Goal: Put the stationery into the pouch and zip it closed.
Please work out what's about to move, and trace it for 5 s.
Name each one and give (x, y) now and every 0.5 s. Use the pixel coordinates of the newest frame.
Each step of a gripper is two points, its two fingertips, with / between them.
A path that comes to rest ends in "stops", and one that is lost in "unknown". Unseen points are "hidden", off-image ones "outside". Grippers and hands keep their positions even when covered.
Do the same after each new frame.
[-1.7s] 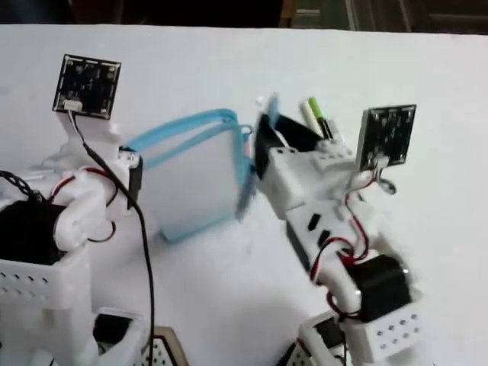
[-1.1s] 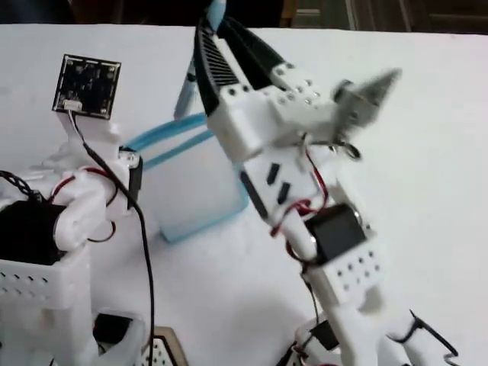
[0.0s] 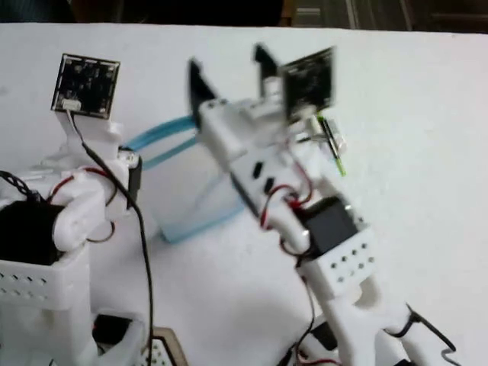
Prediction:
white pen: (319, 138) hidden hidden (299, 135) (293, 117) (298, 59) (311, 79) (317, 122) (274, 69) (213, 71) hidden
right gripper: (192, 59)/(258, 45) (247, 103)/(294, 92) (302, 146)/(329, 139) (302, 151)/(314, 147) (296, 135)/(307, 131) (294, 97)/(307, 95) (300, 122)/(314, 121) (296, 162)/(313, 161) (236, 112)/(257, 110) (191, 118)/(209, 114) (166, 131)/(190, 118)

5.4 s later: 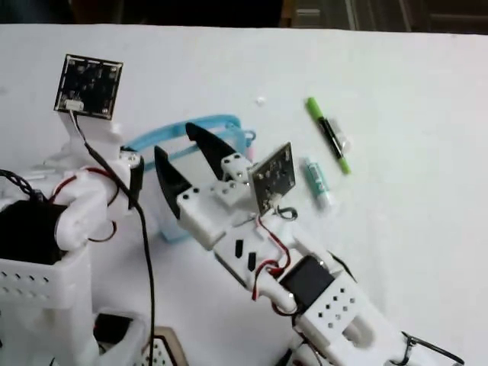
teal and white glue stick: (318, 183) (317, 185) (316, 186) (315, 188) (313, 190) hidden (278, 136) (256, 89) (188, 106) (185, 166) (194, 201)
right gripper: (157, 146)/(188, 123) (215, 160)/(247, 142) (273, 174)/(307, 162) (297, 181)/(325, 172) (299, 184)/(317, 178) (310, 194)/(331, 188) (265, 127)/(291, 125) (244, 71)/(285, 72) (172, 92)/(201, 84) (174, 115)/(213, 97) (261, 73)/(313, 66)

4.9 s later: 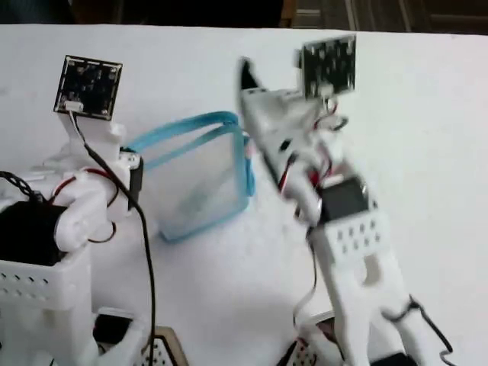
green and black marker: hidden (328, 135) (326, 139) (311, 181) (303, 202) (300, 209) (300, 212) (301, 213) (276, 125) (222, 60) (179, 128)
right gripper: (245, 58)/(300, 52) (325, 136)/(361, 124) (322, 142)/(335, 138) (308, 185)/(319, 182) (296, 200)/(310, 195) (286, 194)/(305, 187) (282, 191)/(300, 185) (283, 190)/(295, 185) (268, 98)/(288, 95) (220, 26)/(246, 25) (166, 94)/(186, 86)

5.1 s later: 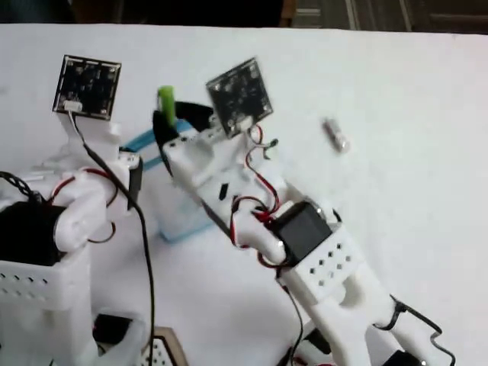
green and black marker: (172, 145) (191, 195) stops
small white eraser: (336, 135) (336, 135) hidden hidden (336, 140) hidden hidden (304, 233) (301, 233) (302, 236) (301, 186)
right gripper: (157, 111)/(175, 102) (208, 73)/(268, 58) (312, 105)/(359, 97) (325, 134)/(353, 130) (327, 140)/(346, 136) (329, 141)/(342, 138) (310, 195)/(323, 191) (296, 226)/(312, 221) (288, 228)/(308, 220) (290, 228)/(305, 223) (291, 178)/(306, 175)

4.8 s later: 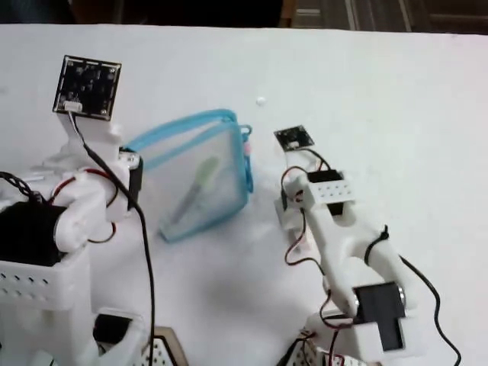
translucent pouch with blue zipper: (190, 174) (189, 176) (189, 177) (189, 178) (189, 178) (189, 178) (189, 177) (189, 175) (183, 170) (164, 161) (165, 170)
green and black marker: (191, 195) (191, 195) (191, 196) (193, 197) (196, 197) (198, 196) (198, 195) (198, 194) (189, 190) (156, 183) (155, 191)
small white eraser: (302, 237) (299, 110) (203, 88) (181, 117) hidden hidden hidden hidden hidden hidden hidden
left gripper: (120, 150)/(126, 148) (119, 154)/(124, 152) (118, 156)/(124, 154) (119, 156)/(124, 154) (119, 156)/(124, 154) (119, 156)/(124, 154) (119, 155)/(125, 152) (120, 151)/(126, 149) (122, 141)/(127, 138) (125, 114)/(131, 111) (129, 120)/(135, 118)
right gripper: (291, 229)/(304, 224) (291, 102)/(309, 102) (194, 82)/(213, 81) (172, 113)/(190, 110) (230, 114)/(274, 109) (266, 141)/(326, 128) (247, 186)/(301, 164) (226, 183)/(281, 161) (223, 176)/(279, 158) (269, 165)/(323, 160) (239, 197)/(268, 184)

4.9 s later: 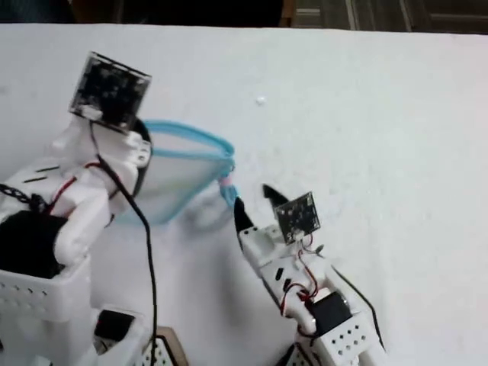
translucent pouch with blue zipper: (165, 170) (161, 170) (157, 170) (155, 169) (154, 169) (153, 168) (152, 168) (153, 166) (154, 167) (156, 169) (184, 183)
green and black marker: (155, 191) (154, 191) (153, 191) (150, 190) (148, 189) (145, 188) (145, 188) (145, 188) (147, 187) (150, 187) (185, 202)
left gripper: (130, 120)/(136, 117) (124, 121)/(131, 119) (119, 122)/(125, 120) (119, 125)/(125, 124) (120, 129)/(126, 127) (121, 133)/(127, 131) (121, 133)/(127, 132) (121, 133)/(127, 132) (122, 132)/(128, 130) (122, 130)/(128, 128) (121, 117)/(162, 121)
right gripper: (238, 197)/(265, 185) (244, 196)/(279, 181) (250, 194)/(294, 178) (242, 193)/(284, 176) (232, 192)/(268, 175) (221, 192)/(252, 174) (215, 174)/(232, 165) (242, 145)/(254, 142) (286, 119)/(297, 117) (333, 94)/(342, 92) (264, 35)/(273, 29)

